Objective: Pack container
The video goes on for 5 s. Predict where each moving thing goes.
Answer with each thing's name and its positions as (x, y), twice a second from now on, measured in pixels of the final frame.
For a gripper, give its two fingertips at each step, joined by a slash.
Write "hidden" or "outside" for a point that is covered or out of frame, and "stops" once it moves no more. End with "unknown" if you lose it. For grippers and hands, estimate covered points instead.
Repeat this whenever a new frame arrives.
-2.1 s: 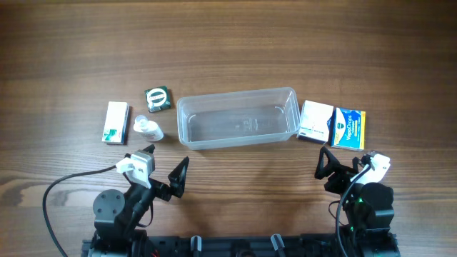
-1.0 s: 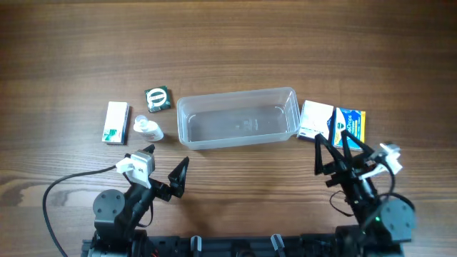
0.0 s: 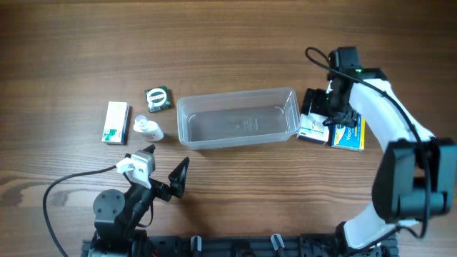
clear plastic container: (238, 119) (236, 119) (236, 119) (236, 119) (246, 122) stops
white box with navy trim: (316, 121) (318, 124) (307, 81) (274, 114) (276, 121) (276, 121) (275, 121) (275, 121) (275, 121) (275, 121) hidden
blue and yellow VapoDrops box: (349, 129) (349, 129) (349, 130) (351, 130) (351, 130) (351, 130) (351, 130) (350, 130) (326, 109) (278, 101) (253, 122)
robot's right gripper: (306, 112)/(338, 121) (310, 124)/(330, 130) (301, 84)/(327, 87) (266, 116)/(288, 114) (264, 127)/(291, 124) (282, 96)/(315, 95) (349, 109)/(383, 126) (333, 134)/(360, 145) (335, 122)/(357, 130) (254, 114)/(278, 112) (234, 137)/(257, 135)

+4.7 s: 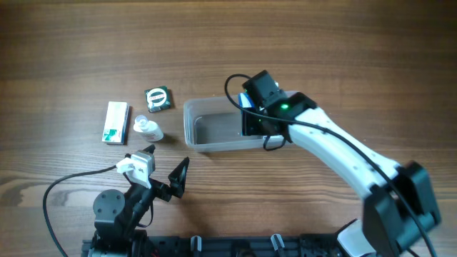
blue and yellow VapoDrops box: (255, 114) (251, 127) (249, 132) stops
robot's left gripper: (154, 148)/(186, 159) (154, 147)/(186, 159) (154, 147)/(186, 159) (154, 147)/(186, 159) (154, 147)/(186, 159) (154, 147)/(186, 159) (143, 139)/(177, 148) (88, 120)/(132, 109) (68, 116)/(105, 95) (90, 126)/(120, 113) (94, 118)/(126, 118)
robot's right gripper: (246, 126)/(268, 125) (238, 139)/(262, 137) (242, 138)/(269, 137) (281, 125)/(281, 125) (276, 134)/(276, 134) (313, 110)/(350, 114) (382, 164)/(421, 164) stops

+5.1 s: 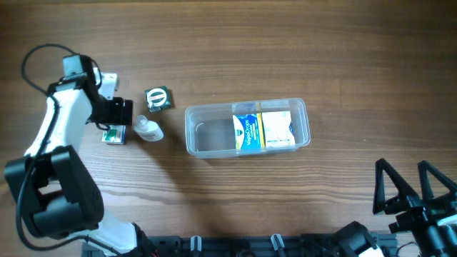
slim white and green box: (116, 123) (116, 123) (116, 123) (113, 123) (108, 98) (155, 108) (215, 129) (217, 132) (216, 133) stops
robot's left gripper: (98, 117)/(130, 119) (88, 122)/(121, 121) (98, 123)/(129, 124) (105, 126)/(123, 126) (96, 107)/(112, 106) (176, 83)/(192, 91) (215, 120)/(219, 127) (215, 118)/(219, 129) (217, 125)/(220, 134) (235, 122)/(235, 122) (231, 133)/(231, 133)

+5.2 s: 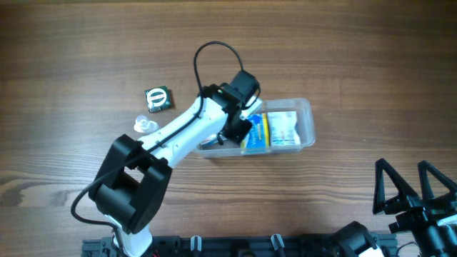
clear plastic container: (253, 128) (264, 127) stops
white box with navy trim: (283, 128) (295, 128) stops
blue and yellow VapoDrops box: (254, 132) (266, 131) stops
slim white and green box: (221, 136) (233, 133) hidden hidden hidden hidden (230, 131) stops
robot's left gripper: (234, 133)/(234, 133) (254, 118)/(257, 120) (251, 135)/(252, 136) (243, 136)/(247, 139) (234, 141)/(239, 144) (230, 120)/(236, 123) (149, 81)/(177, 83) (126, 93)/(151, 89) (147, 99)/(173, 95) (150, 97)/(174, 93) (152, 99)/(169, 98)

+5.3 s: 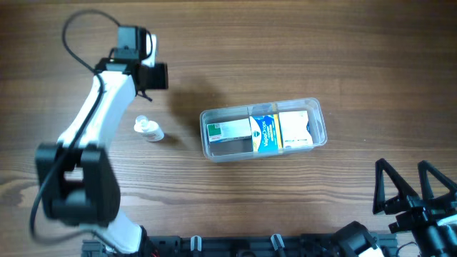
robot's left gripper: (147, 80)/(166, 80) (225, 109)/(242, 123) (272, 128)/(276, 148) (280, 123)/(283, 142) (272, 118)/(276, 138) (267, 110)/(272, 128) (266, 117)/(274, 140) (223, 89)/(243, 112) (111, 110)/(140, 104) (136, 121)/(155, 117) (141, 125)/(153, 123)

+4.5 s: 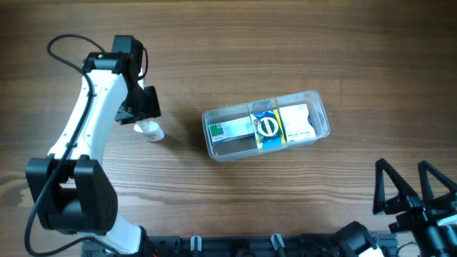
small white bottle: (149, 129) (150, 129) (158, 121) (191, 109) hidden hidden hidden (248, 139) stops
robot's left gripper: (136, 121)/(155, 117) (141, 125)/(153, 123) (143, 126)/(150, 125) (176, 112)/(184, 113) (241, 129)/(249, 131) (243, 133)/(251, 135) (242, 132)/(249, 134) (246, 128)/(254, 130) (247, 133)/(254, 135) (245, 128)/(253, 130) (238, 126)/(260, 133)

